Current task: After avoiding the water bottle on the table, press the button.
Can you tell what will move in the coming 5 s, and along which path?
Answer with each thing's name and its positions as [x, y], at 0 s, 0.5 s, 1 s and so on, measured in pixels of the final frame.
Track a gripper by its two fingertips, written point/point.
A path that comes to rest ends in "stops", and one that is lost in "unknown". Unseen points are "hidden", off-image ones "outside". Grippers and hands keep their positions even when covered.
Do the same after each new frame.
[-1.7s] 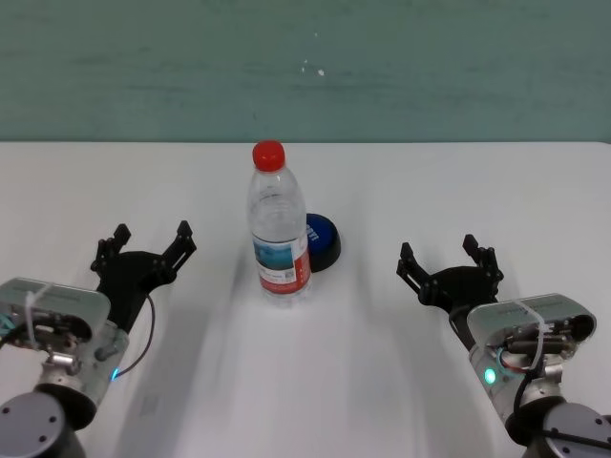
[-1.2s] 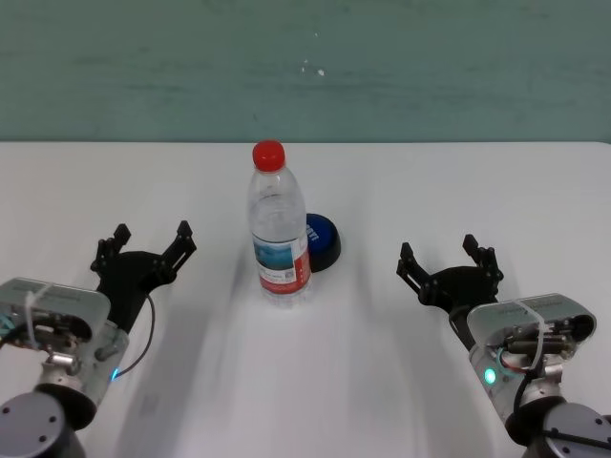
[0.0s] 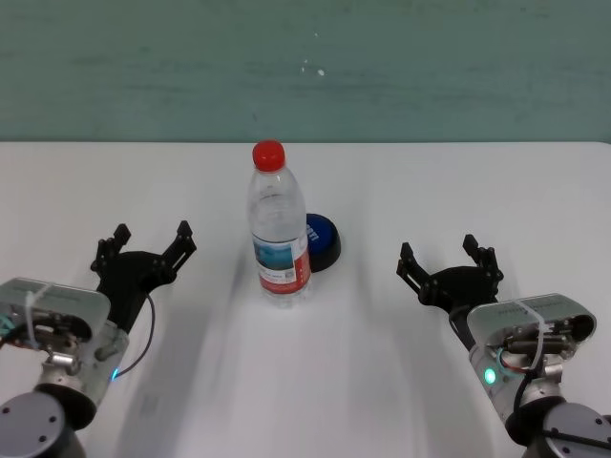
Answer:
robot's left gripper: [109, 216]/[171, 224] [112, 220]/[173, 229] [107, 226]/[168, 236] [95, 228]/[157, 240] [85, 231]/[148, 244] [86, 236]/[150, 251] [97, 240]/[161, 259] [110, 246]/[174, 267] [121, 255]/[183, 277] [131, 257]/[193, 279] [142, 253]/[204, 275]

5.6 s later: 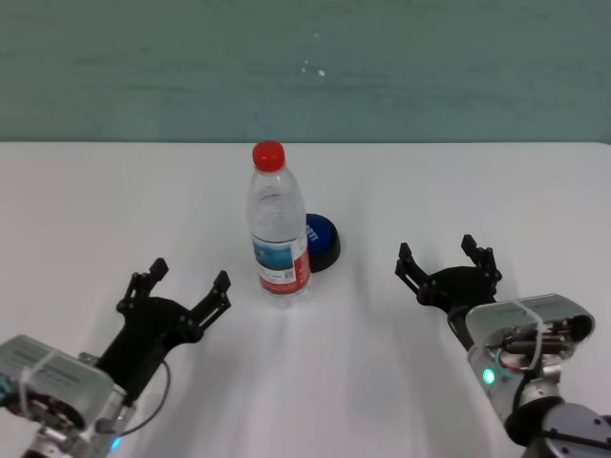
robot's left gripper: [150, 249]/[212, 270] [155, 248]/[217, 270] [159, 248]/[221, 270] [152, 245]/[214, 266] [141, 244]/[204, 264] [126, 239]/[189, 256] [116, 231]/[179, 246] [118, 223]/[181, 238] [129, 217]/[191, 232] [139, 211]/[200, 226] [145, 203]/[205, 218]

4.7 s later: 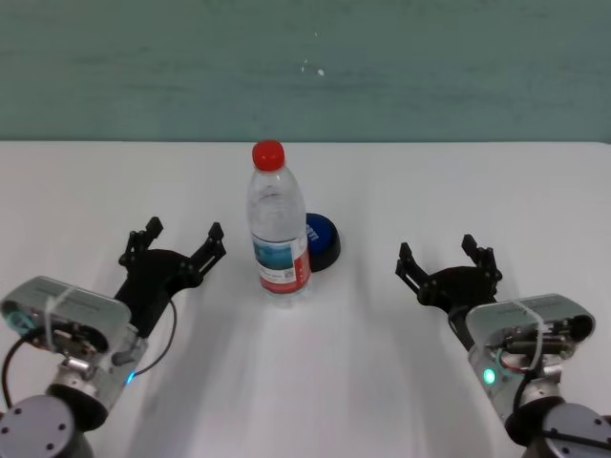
robot's left gripper: [142, 208]/[203, 223] [146, 199]/[206, 214] [148, 187]/[208, 202] [148, 171]/[208, 186] [151, 158]/[210, 173] [158, 152]/[215, 168] [163, 148]/[220, 165] [168, 147]/[225, 165] [173, 150]/[230, 168] [173, 151]/[229, 170] [163, 150]/[219, 167]

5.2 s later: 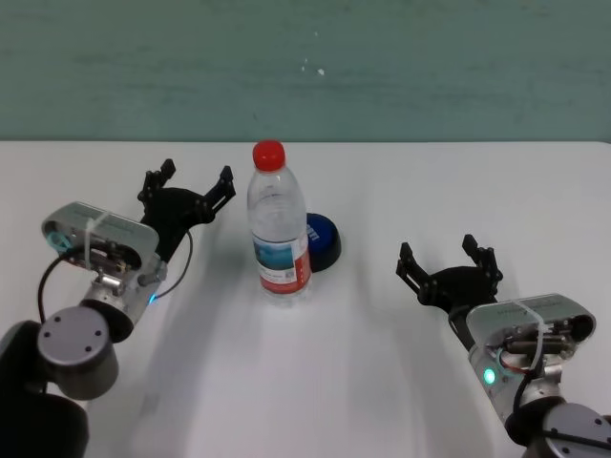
robot's left gripper: [158, 149]/[215, 166] [152, 148]/[209, 165] [145, 151]/[202, 167] [127, 157]/[186, 172] [104, 165]/[164, 179] [89, 178]/[150, 192] [86, 195]/[148, 211] [90, 211]/[152, 228] [101, 225]/[163, 245] [112, 237]/[173, 260] [115, 241]/[175, 264]

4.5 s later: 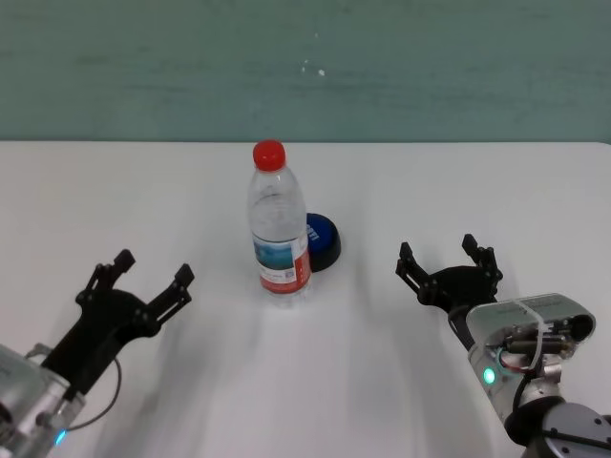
robot's right gripper: [401, 239]/[460, 232] [397, 239]/[456, 230] [397, 233]/[455, 223] [397, 220]/[453, 209] [392, 210]/[447, 197] [386, 200]/[440, 184] [380, 193]/[432, 176] [373, 189]/[424, 171] [364, 183]/[415, 164] [360, 176]/[409, 157] [355, 174]/[404, 155]

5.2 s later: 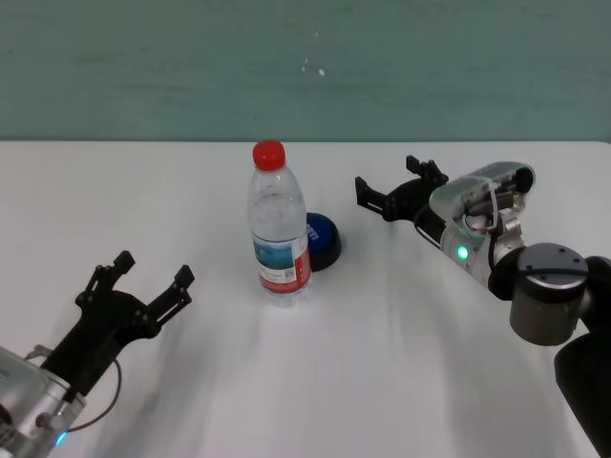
robot's right gripper: [353, 174]/[402, 155] [347, 174]/[394, 154] [337, 174]/[383, 154] [325, 175]/[369, 154] [312, 177]/[355, 154] [303, 178]/[345, 155] [293, 183]/[334, 160] [288, 191]/[328, 169] [287, 197]/[327, 176] [290, 191]/[331, 169] [298, 181]/[341, 158]

